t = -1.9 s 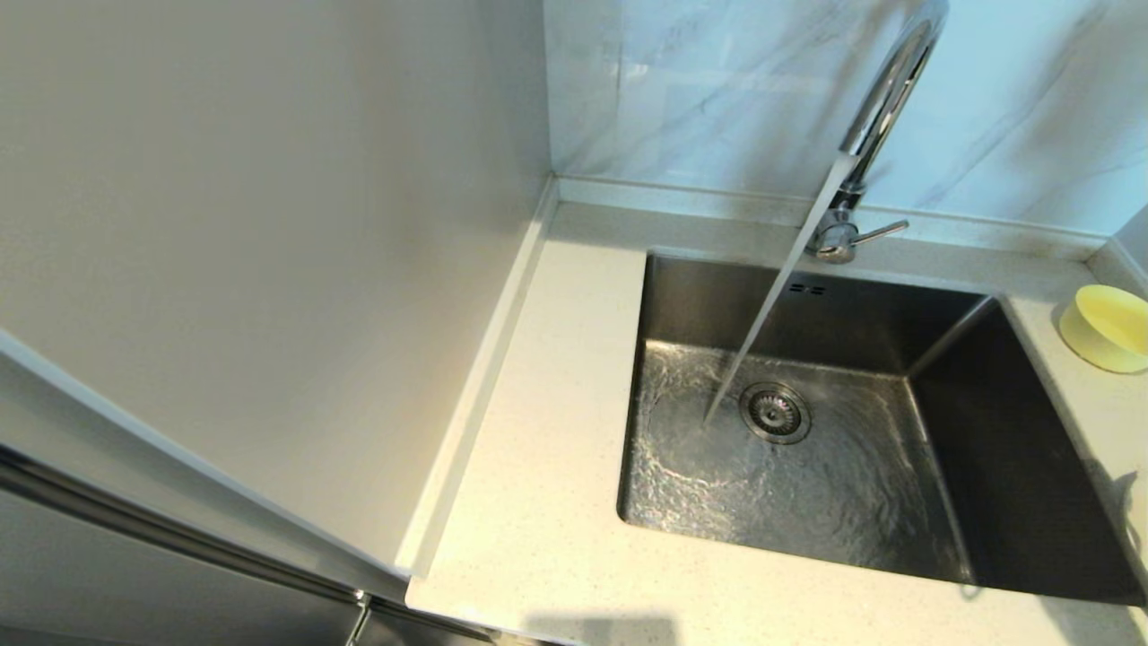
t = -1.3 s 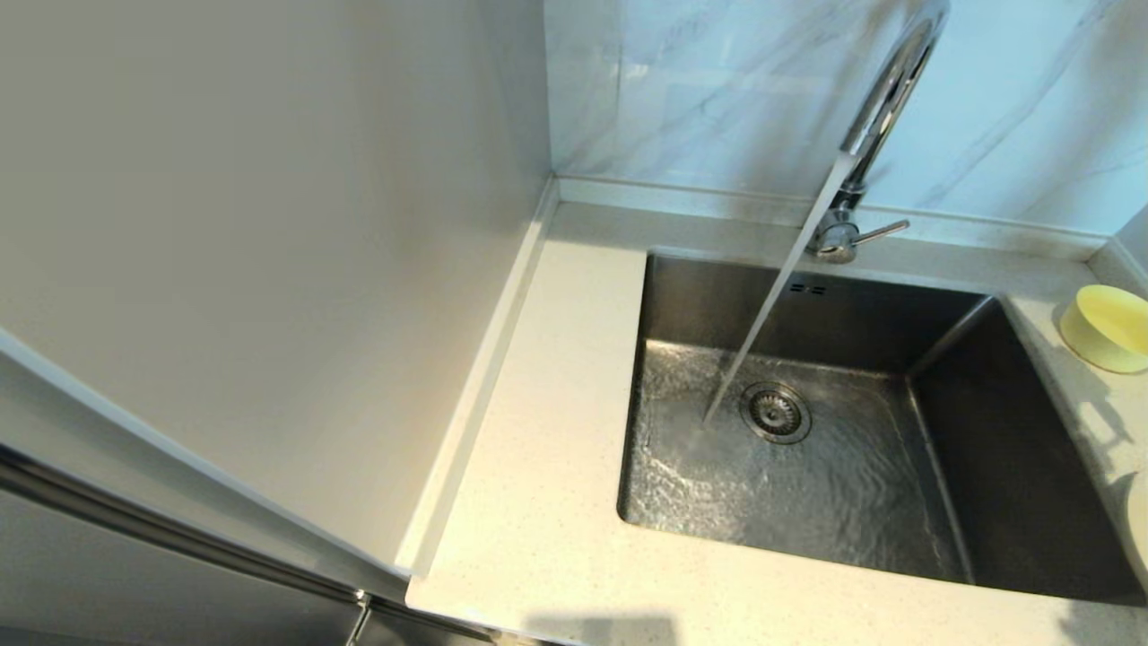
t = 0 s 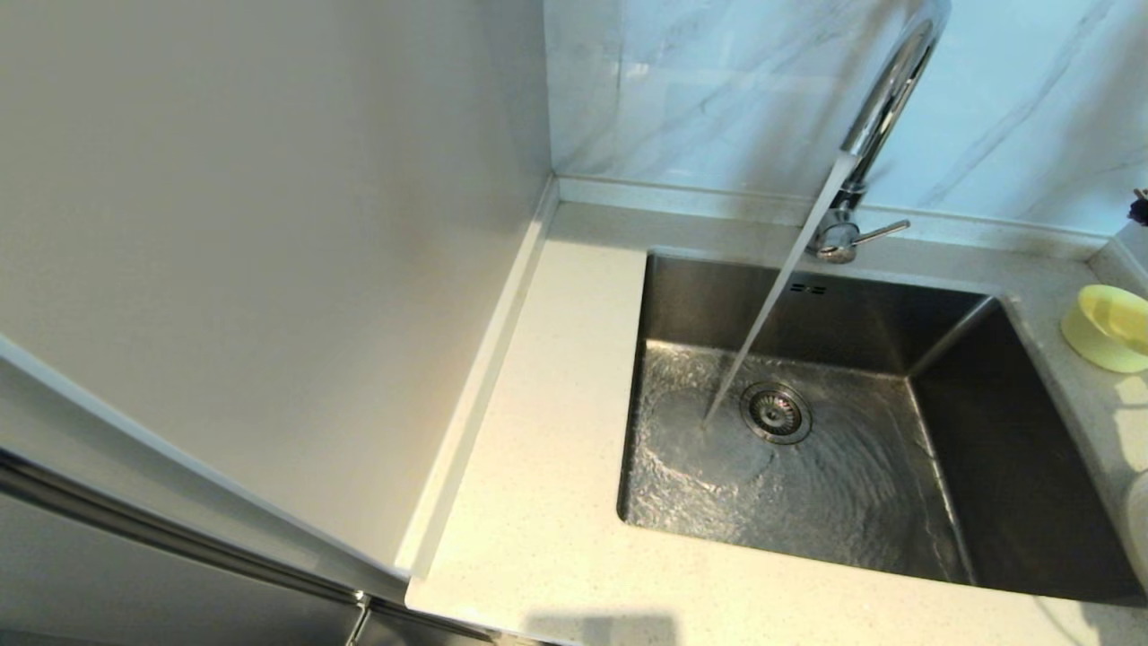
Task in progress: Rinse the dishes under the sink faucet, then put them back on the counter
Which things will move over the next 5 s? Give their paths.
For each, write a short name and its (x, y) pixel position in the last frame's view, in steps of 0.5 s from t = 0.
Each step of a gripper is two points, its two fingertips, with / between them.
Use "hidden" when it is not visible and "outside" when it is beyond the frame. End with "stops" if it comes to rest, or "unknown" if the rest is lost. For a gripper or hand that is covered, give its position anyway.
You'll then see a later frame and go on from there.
brown wooden chopsticks: hidden hidden hidden hidden (1129, 272) (1123, 274) (1114, 279) (1112, 287) (1116, 295) stops
robot's right gripper: outside outside outside outside outside outside outside (1129, 335)/outside (1122, 333)/outside (1132, 311)/outside outside

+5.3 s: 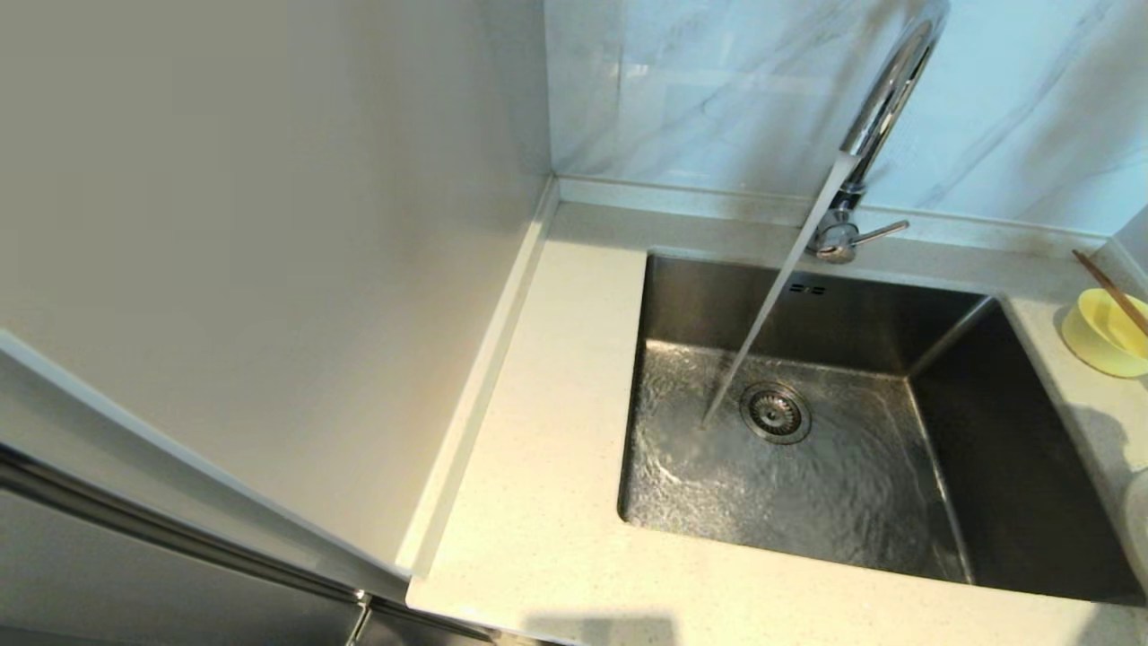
white plate: (1143, 515) (1143, 515) (1143, 515) (1143, 515) (1143, 515) (1143, 515) (1141, 517) (1133, 511) (1106, 487) (1046, 463) (975, 407)
robot's right gripper: outside (1138, 589)/outside (1088, 576)/outside (1078, 557)/outside (1078, 559)/outside (1132, 566)/(1144, 567) (1136, 581)/(1146, 582) (1109, 582)/(1118, 581) (1076, 524)/(1079, 523) (1011, 493)/(1014, 492) (941, 443)/(943, 441)

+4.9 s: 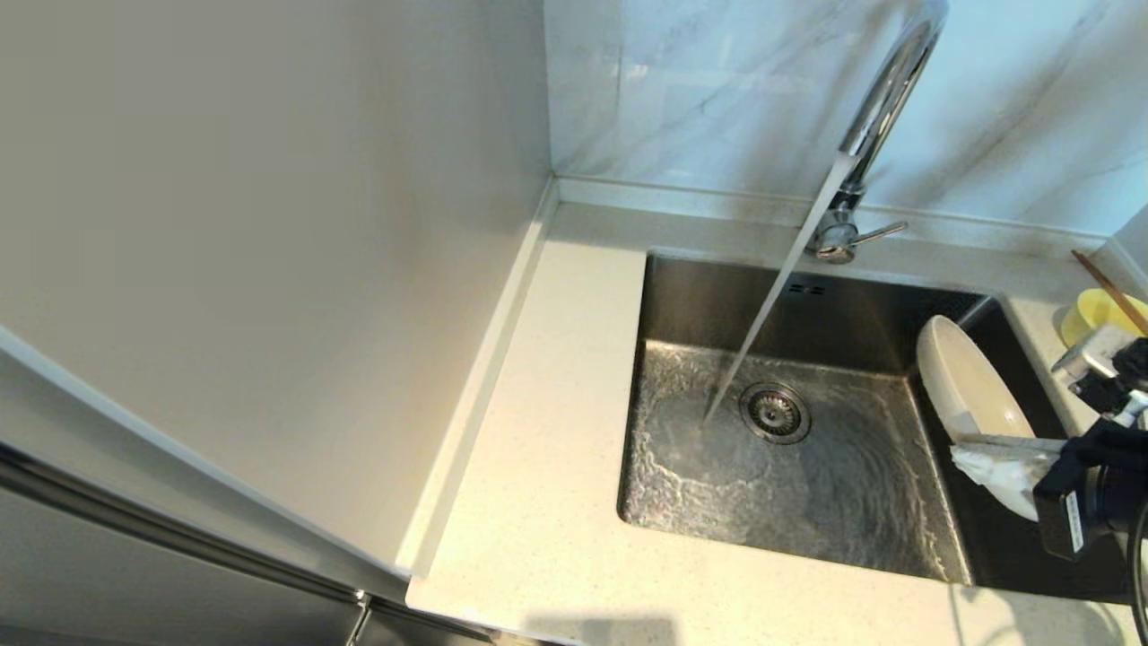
white plate: (987, 418) (899, 339) (864, 327) (828, 319) (826, 336) (873, 354) (846, 328) (823, 320) (802, 315) (798, 306) (856, 296)
robot's right gripper: (951, 453)/(954, 451) (867, 385)/(869, 383) (821, 369)/(823, 367) (794, 361)/(796, 359) (779, 363)/(782, 361) (844, 354)/(847, 353) (868, 245)/(869, 248) (818, 245)/(818, 248) (815, 257)/(816, 260) (815, 244)/(816, 247) (834, 250)/(835, 252)

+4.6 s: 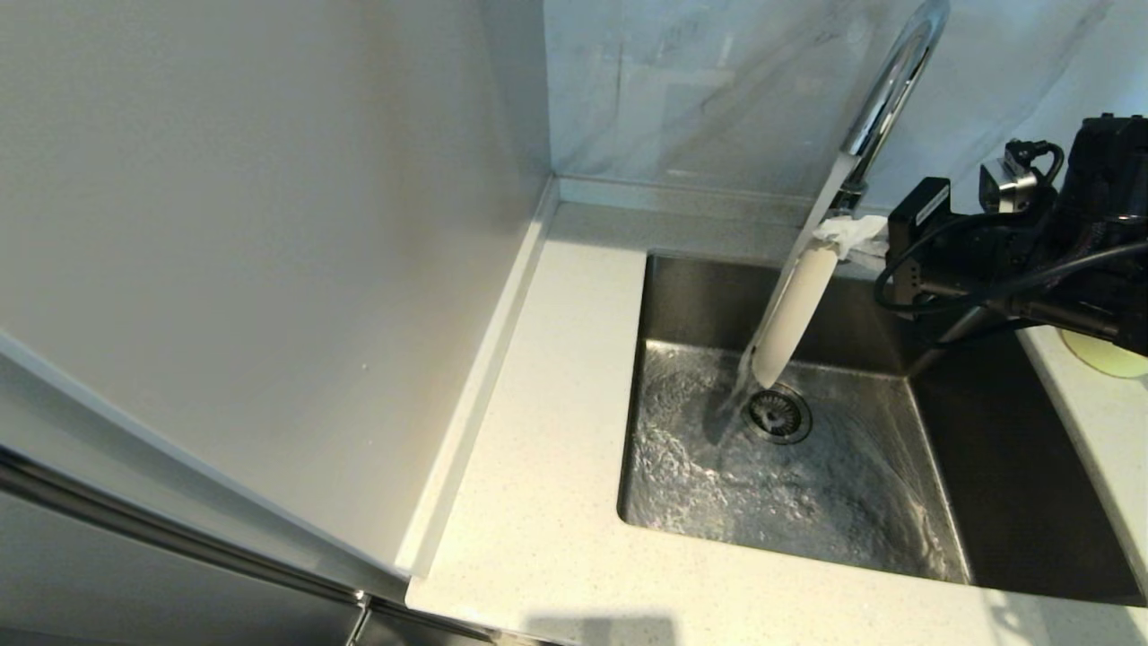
white plate: (798, 303) (870, 294) (936, 344) (990, 382) (1037, 362) (1059, 344) (1090, 339) (1122, 403) hidden hidden hidden
robot's right gripper: (816, 243)/(817, 246) (846, 251)/(846, 253) (989, 246)/(990, 249) (983, 348)/(985, 350) (1025, 307)/(1027, 309) (1042, 304)/(1044, 305) outside (1049, 503)/(1053, 503) outside outside outside

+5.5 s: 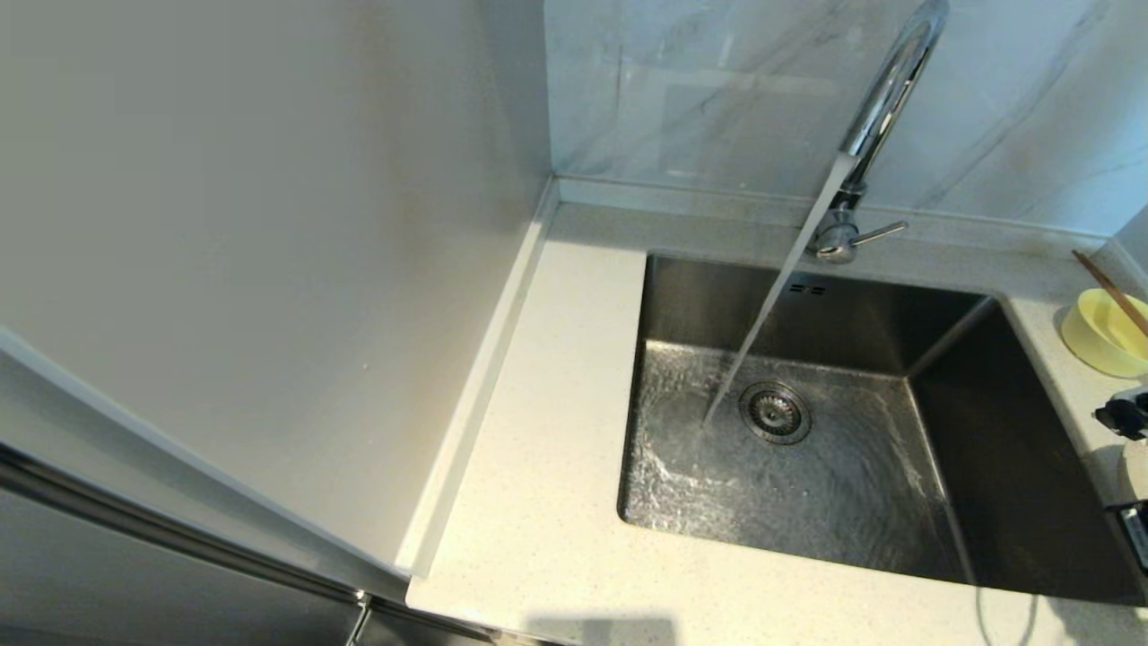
robot's right gripper: (1145, 535)/outside (1141, 533)/(1145, 533) (1124, 538)/outside (1107, 528)/outside outside (1098, 343)/(1101, 343) (936, 284)/(937, 286) (902, 266)/(902, 268) (887, 281)/(887, 283) (872, 261)/(872, 263) (872, 239)/(871, 240)

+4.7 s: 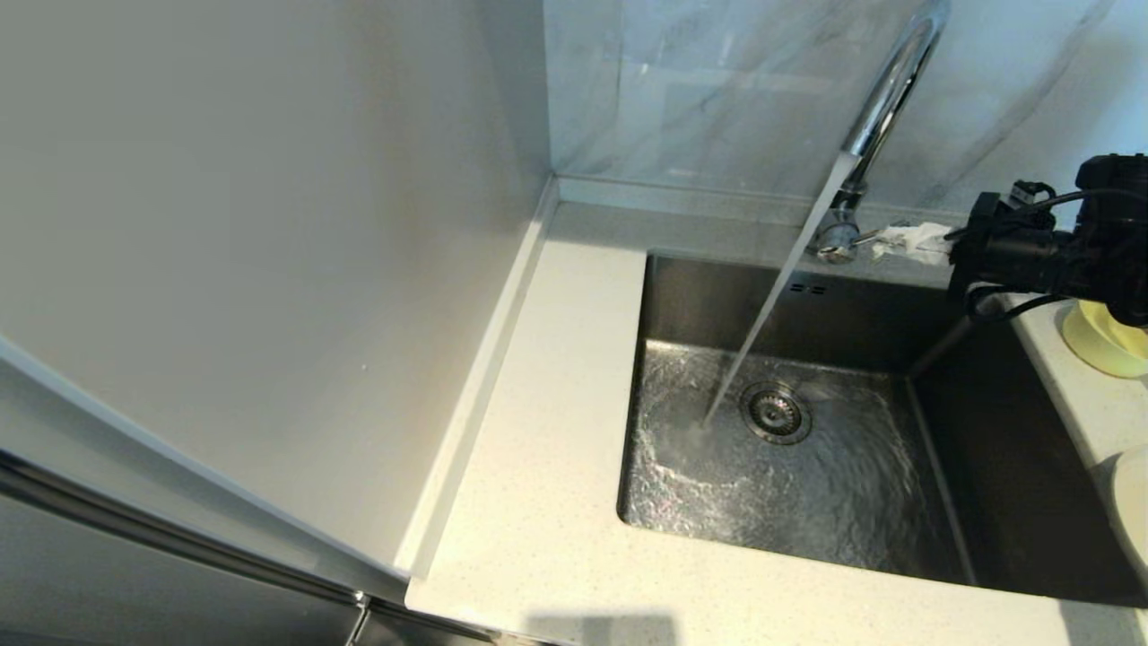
robot's right gripper: (874, 246)/(874, 248) (872, 232)/(872, 233) (875, 214)/(874, 216) (859, 210)/(858, 211) (857, 201)/(856, 202) (857, 212)/(856, 213) (918, 179)/(918, 181) (1020, 233)/(1021, 235) outside outside outside

